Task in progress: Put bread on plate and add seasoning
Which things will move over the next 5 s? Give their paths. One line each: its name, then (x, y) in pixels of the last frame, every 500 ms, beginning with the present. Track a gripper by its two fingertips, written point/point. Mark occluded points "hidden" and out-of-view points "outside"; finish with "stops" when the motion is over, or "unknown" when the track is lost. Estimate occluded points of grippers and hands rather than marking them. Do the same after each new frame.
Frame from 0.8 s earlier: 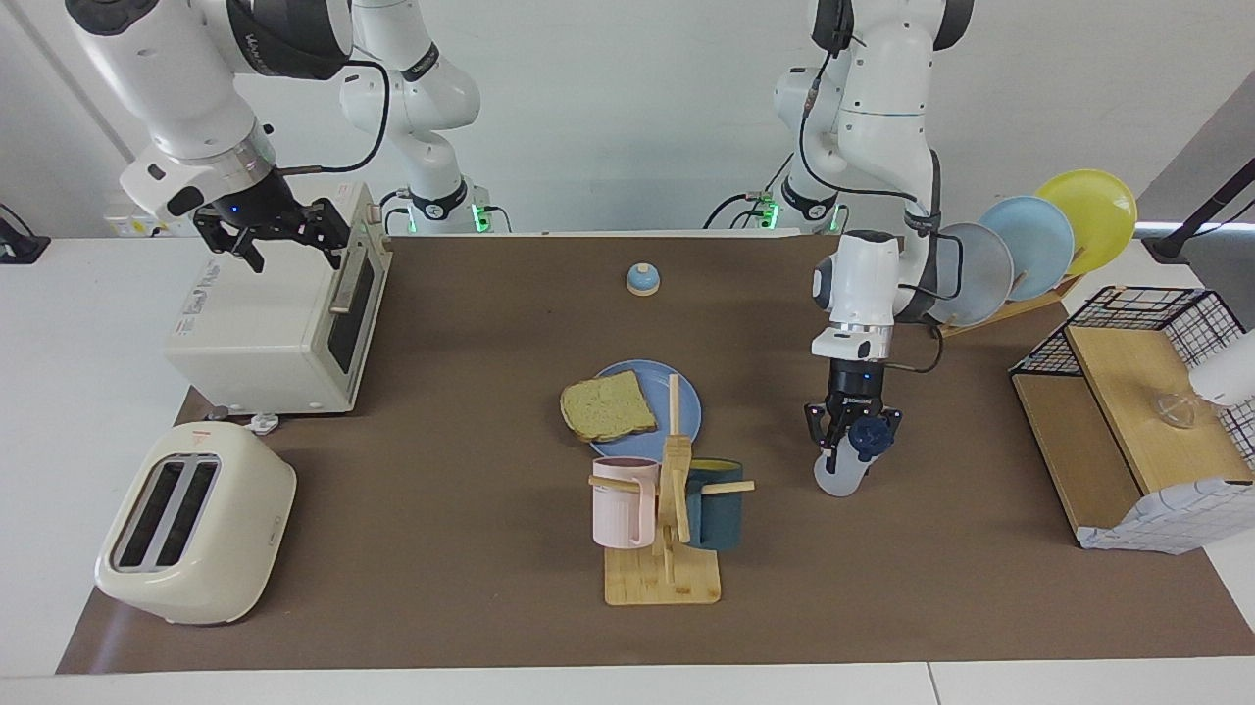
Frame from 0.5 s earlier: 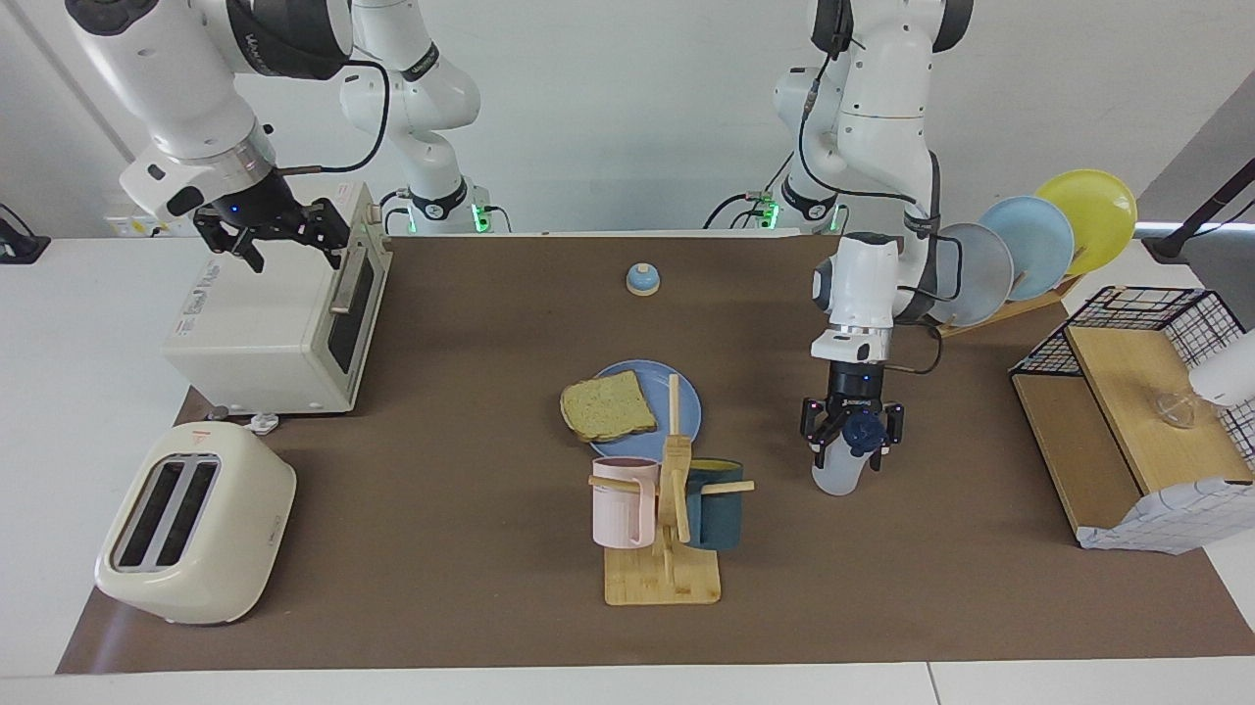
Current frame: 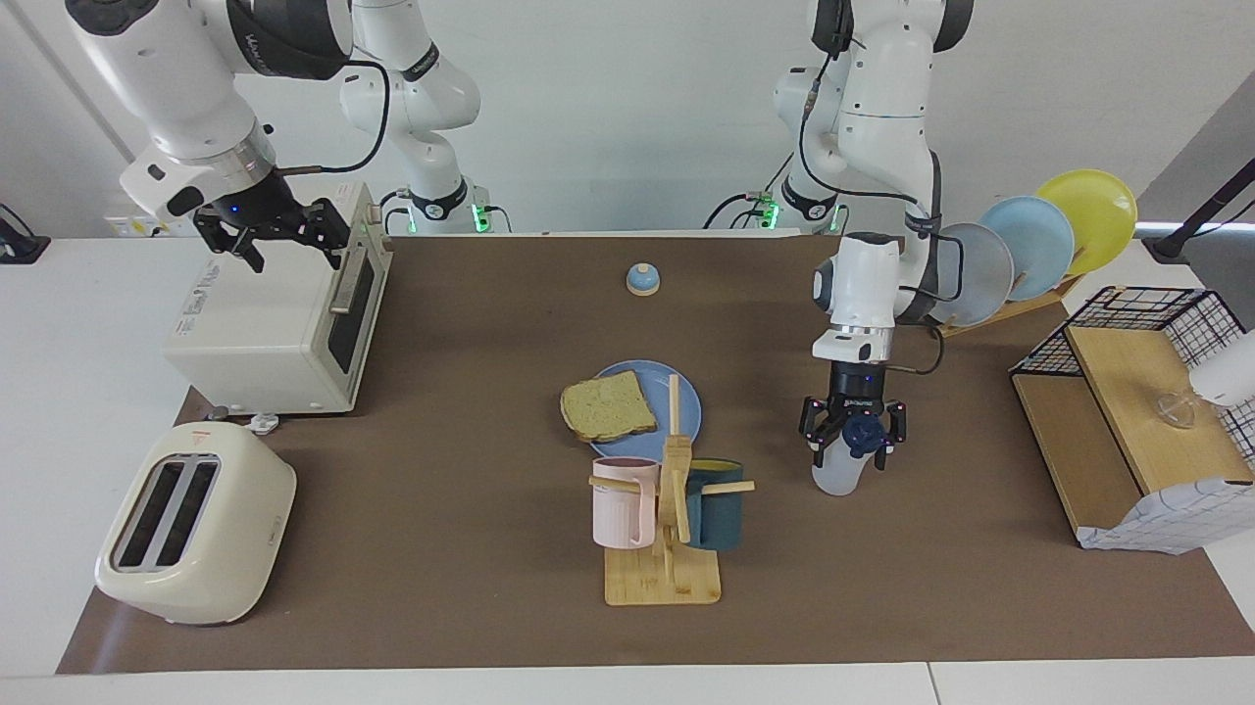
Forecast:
robot's left gripper: (824, 468)/(880, 469) (824, 449)/(879, 451) (796, 406)/(851, 413) (750, 390)/(804, 401) (739, 396)/(795, 407) (762, 392)/(823, 401) (834, 348)/(899, 352) (961, 277)/(1028, 283) (963, 251)/(1031, 257) (950, 250)/(1020, 257) (967, 243)/(1037, 248)

